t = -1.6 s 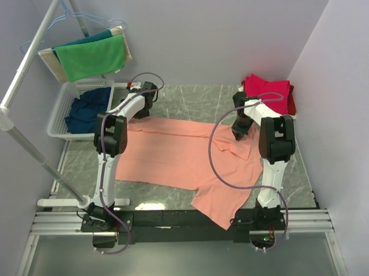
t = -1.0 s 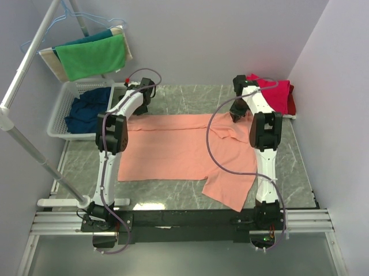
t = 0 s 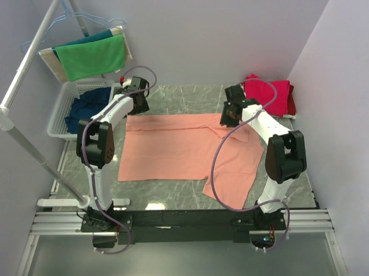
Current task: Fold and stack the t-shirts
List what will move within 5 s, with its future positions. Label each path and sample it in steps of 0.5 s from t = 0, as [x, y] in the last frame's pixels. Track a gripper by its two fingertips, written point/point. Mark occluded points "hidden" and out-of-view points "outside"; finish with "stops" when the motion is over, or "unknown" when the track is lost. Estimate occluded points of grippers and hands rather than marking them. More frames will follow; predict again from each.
robot's left gripper: [127, 116]/[141, 112] [129, 124]/[144, 120] [129, 123]/[144, 118] [129, 122]/[144, 118] [129, 122]/[144, 118] [129, 122]/[144, 118] [129, 122]/[144, 118] [129, 122]/[144, 118] [129, 121]/[144, 117] [131, 127]/[145, 123] [130, 123]/[144, 118]
robot's right gripper: [223, 124]/[227, 125] [220, 133]/[224, 134] [220, 133]/[223, 134] [222, 134]/[222, 134] [221, 137]/[225, 138] [221, 135]/[222, 136] [221, 135]/[221, 135] [213, 143]/[213, 143] [218, 139]/[224, 140] [229, 130]/[234, 132] [225, 128]/[230, 129]

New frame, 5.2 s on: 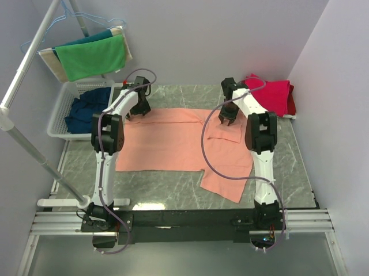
robot's left gripper: [129, 120]/[143, 115] [127, 120]/[141, 114] [120, 121]/[134, 114] [110, 163]/[124, 152] [112, 173]/[124, 165] [120, 165]/[123, 162] [121, 165]/[121, 165] [119, 163]/[119, 163] stops
robot's right gripper: [223, 123]/[228, 125] [227, 127]/[233, 129] [232, 118]/[238, 120] [232, 139]/[238, 142] [231, 146]/[238, 149] [233, 150]/[240, 153] [235, 157]/[240, 160] [232, 189]/[238, 191] [232, 196]/[238, 198] [231, 197]/[237, 199] [229, 197]/[229, 197]

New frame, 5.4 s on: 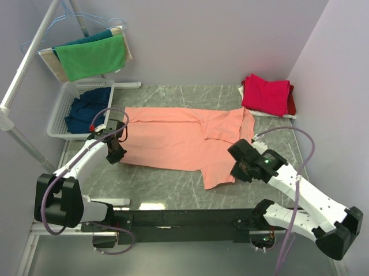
salmon pink t-shirt: [190, 142] [191, 144] [191, 147] [190, 142] [190, 137] stops
robot's left gripper: [118, 160]/[118, 160] [119, 162]/[119, 162] [120, 167]/[120, 167] [121, 154]/[121, 154] [123, 137]/[123, 137] [126, 133]/[126, 133] [121, 129]/[134, 122] [120, 129]/[134, 122] [123, 133]/[138, 126] stops
robot's right gripper: [235, 175]/[235, 175] [243, 181]/[243, 181] [244, 180]/[244, 180] [250, 163]/[250, 163] [249, 139]/[249, 139] [244, 126]/[244, 126] [240, 121]/[244, 124] [233, 124]/[238, 127] [223, 132]/[229, 135] [222, 135]/[228, 138] [222, 135]/[224, 136]

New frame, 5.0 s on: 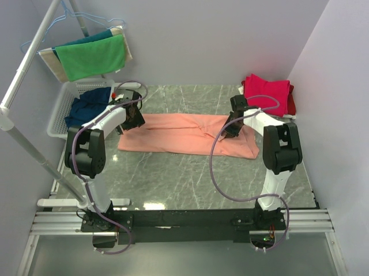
salmon pink t-shirt: [190, 135] [190, 135] [190, 135] [190, 135] [190, 135] [186, 144] [184, 147] [184, 147] [179, 145] [174, 140] [171, 141]
robot's left gripper: [123, 133]/[138, 126] [123, 133]/[138, 127] [123, 133]/[139, 126] [129, 127]/[144, 121] [129, 136]/[144, 130] [125, 154]/[140, 147] [130, 173]/[148, 168] [127, 164]/[146, 158] [129, 157]/[149, 151] [148, 145]/[167, 142] [176, 121]/[192, 122]
robot's right gripper: [222, 135]/[225, 137] [219, 126]/[220, 127] [211, 115]/[213, 116] [215, 121]/[218, 123] [209, 128]/[212, 129] [208, 129]/[211, 130] [219, 123]/[222, 124] [224, 141]/[230, 143] [216, 131]/[222, 132] [200, 119]/[206, 121] [218, 102]/[225, 105]

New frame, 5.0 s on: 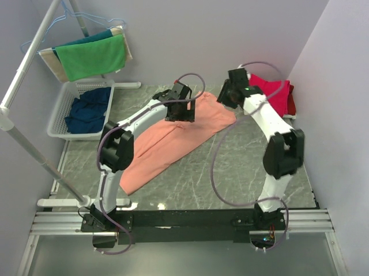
salmon pink t-shirt: [171, 141] [168, 142] [168, 137] [168, 134] [167, 133] [167, 133] [174, 147] [182, 158] [183, 159] [182, 150] [174, 137]
robot's left gripper: [176, 121]/[192, 122] [186, 130]/[201, 133] [181, 120]/[197, 121] [174, 121]/[190, 121] [140, 105]/[157, 101] [136, 115]/[153, 111] [141, 114]/[158, 109] [177, 120]/[193, 120] [180, 126]/[196, 124] [179, 116]/[194, 112] [165, 106]/[178, 99]
robot's right gripper: [218, 102]/[225, 105] [227, 122]/[234, 125] [224, 136]/[231, 139] [200, 150]/[207, 150] [150, 162]/[156, 159] [146, 172]/[152, 168] [169, 190]/[175, 186] [197, 203]/[203, 200] [194, 181]/[204, 179] [207, 174]/[218, 173] [212, 167]/[224, 167]

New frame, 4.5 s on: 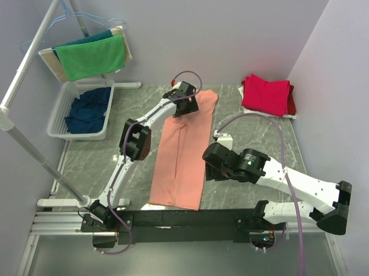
salmon pink t-shirt: [182, 150] [174, 137] [173, 136] [173, 136] [173, 136] [173, 136] [173, 136] [173, 136] [176, 142] [177, 148] [177, 137]
robot's left gripper: [179, 116]/[194, 112] [165, 106]/[178, 99] [150, 105]/[167, 99] [135, 152]/[151, 144] [140, 181]/[151, 176] [145, 188]/[155, 182] [149, 188]/[157, 184] [154, 188]/[154, 188] [155, 195]/[155, 195] [153, 203]/[153, 203] [157, 174]/[157, 174]
robot's right gripper: [207, 174]/[218, 173] [212, 167]/[224, 167] [202, 160]/[221, 161] [189, 163]/[204, 163] [192, 176]/[199, 176] [193, 185]/[200, 184] [190, 189]/[197, 188] [193, 190]/[193, 190] [198, 200]/[198, 200] [202, 201]/[202, 201] [198, 171]/[198, 171]

